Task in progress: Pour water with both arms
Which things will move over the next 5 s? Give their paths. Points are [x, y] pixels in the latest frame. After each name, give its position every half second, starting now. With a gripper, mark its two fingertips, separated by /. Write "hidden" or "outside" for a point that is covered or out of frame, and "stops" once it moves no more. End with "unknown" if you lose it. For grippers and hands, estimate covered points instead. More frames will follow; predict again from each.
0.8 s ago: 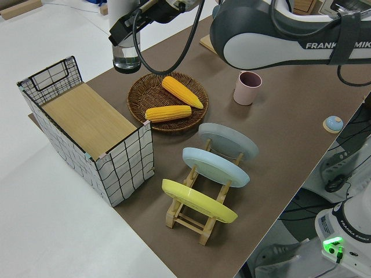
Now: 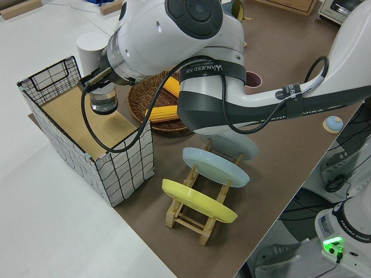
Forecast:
white bottle with clear base: [99, 74] [93, 87] [87, 100] stops
robot's left gripper: [108, 74]/[87, 87] [99, 88]/[78, 100] [97, 97]/[76, 110] [97, 100]/[76, 113] [101, 94]/[70, 113] [100, 93]/[68, 112] [112, 97]/[79, 119] [129, 95]/[98, 119] [158, 73]/[129, 93] [181, 60]/[154, 77] [217, 36]/[194, 49]

